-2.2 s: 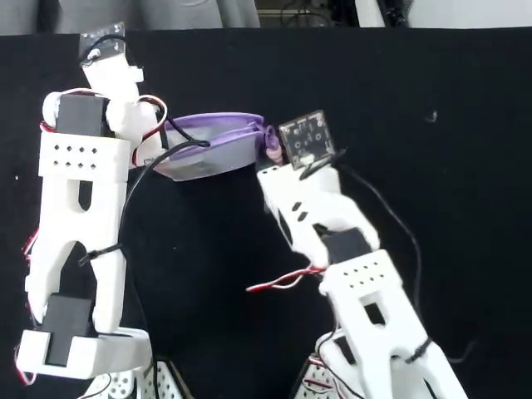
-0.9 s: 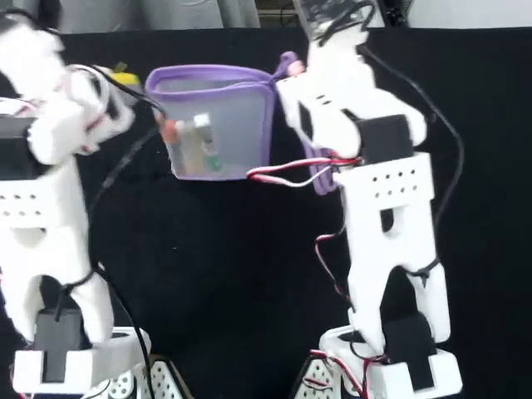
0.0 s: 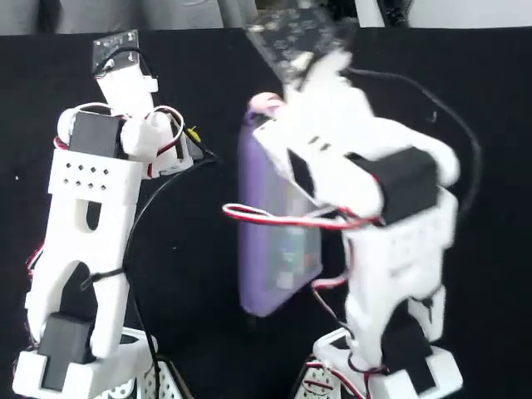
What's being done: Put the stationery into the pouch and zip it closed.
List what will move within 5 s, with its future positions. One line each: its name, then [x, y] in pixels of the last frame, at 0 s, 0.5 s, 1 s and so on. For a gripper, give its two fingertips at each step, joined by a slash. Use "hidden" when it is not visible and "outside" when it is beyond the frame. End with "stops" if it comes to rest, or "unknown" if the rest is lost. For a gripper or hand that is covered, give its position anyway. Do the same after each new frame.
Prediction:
purple mesh zipper pouch: [278, 208] [274, 208] [274, 208] [273, 208] [263, 206] [235, 198] [208, 200] [196, 233] [191, 231] [185, 230] [183, 229]
left gripper: [194, 127]/[199, 138] [188, 137]/[196, 150] [204, 149]/[235, 152] [224, 154]/[262, 154] [230, 148]/[250, 151] [209, 142]/[216, 142] [197, 147]/[206, 148] [199, 170]/[209, 174] [193, 168]/[203, 171] [186, 166]/[196, 168] [183, 165]/[193, 167]
right gripper: [278, 111]/[284, 106] [264, 110]/[271, 105] [264, 110]/[271, 105] [264, 110]/[271, 105] [264, 109]/[271, 104] [272, 102]/[279, 97] [300, 86]/[306, 82] [339, 70]/[346, 66] [307, 86]/[320, 79] [275, 103]/[295, 93] [249, 121]/[273, 105]

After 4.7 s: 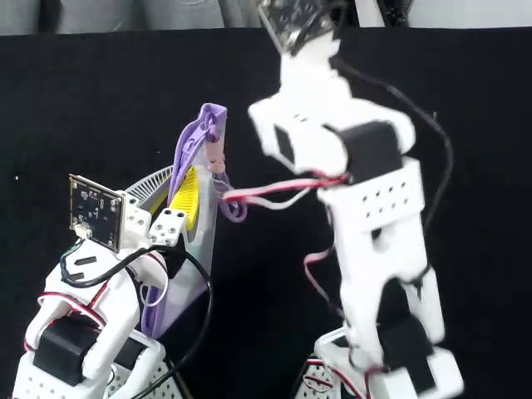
purple mesh zipper pouch: [183, 229] [183, 229] [183, 229] [183, 229] [179, 228] [178, 227] [183, 227] [185, 226] [192, 228] [199, 231] [201, 233]
left gripper: [183, 165]/[193, 167] [183, 165]/[193, 167] [182, 165]/[192, 167] [182, 165]/[192, 166] [178, 164]/[188, 166] [177, 164]/[187, 166] [181, 167]/[191, 169] [184, 172]/[194, 175] [185, 189]/[196, 192] [193, 193]/[204, 196] [200, 194]/[209, 200]
right gripper: [263, 110]/[284, 98] [241, 128]/[265, 109] [218, 146]/[246, 121] [196, 164]/[227, 132] [195, 161]/[218, 139] [205, 155]/[214, 147] [212, 152]/[227, 137] [197, 169]/[236, 133] [205, 173]/[225, 155] [224, 168]/[244, 151] [261, 147]/[278, 123]

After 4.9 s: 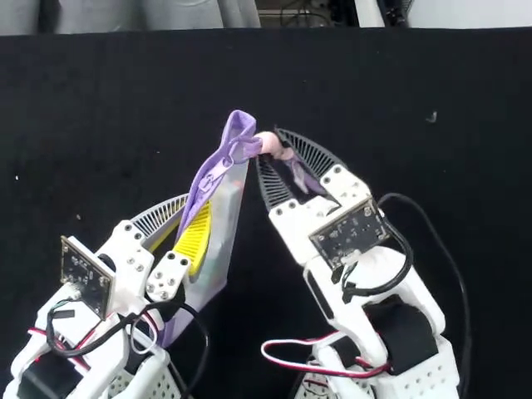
purple mesh zipper pouch: [201, 233] [202, 233] [202, 234] [203, 232] [205, 230] [203, 221] [202, 212] [199, 206] [202, 203] [209, 210] [213, 216]
left gripper: [199, 194]/[209, 199] [204, 194]/[213, 204] [204, 194]/[213, 199] [200, 194]/[209, 199] [196, 195]/[205, 199] [183, 183]/[203, 188] [169, 172]/[201, 178] [151, 181]/[176, 185] [136, 194]/[141, 195] [137, 207]/[143, 208] [139, 216]/[145, 217]
right gripper: [257, 152]/[274, 128] [278, 129]/[293, 102] [271, 111]/[288, 90] [272, 107]/[285, 94] [274, 104]/[282, 97] [268, 116]/[276, 109] [263, 127]/[271, 122] [266, 121]/[274, 114] [279, 129]/[287, 122] [291, 155]/[298, 149] [302, 175]/[309, 170]

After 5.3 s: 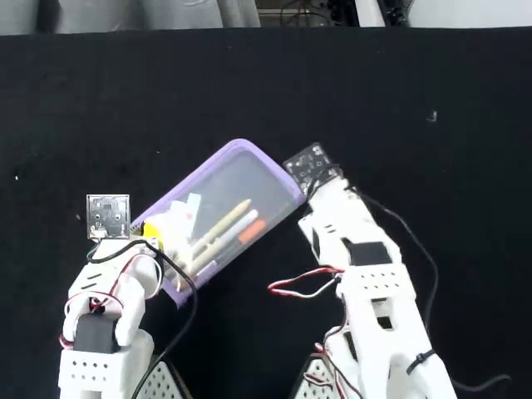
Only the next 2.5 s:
left gripper: [141, 221]/[146, 222] [136, 218]/[141, 219] [131, 215]/[136, 215] [118, 230]/[124, 230] [114, 248]/[120, 248] [114, 251]/[120, 252]
right gripper: [308, 187]/[316, 183] [321, 191]/[333, 184] [333, 195]/[351, 186] [333, 233]/[349, 225] [342, 246]/[351, 243] [345, 247]/[352, 245]

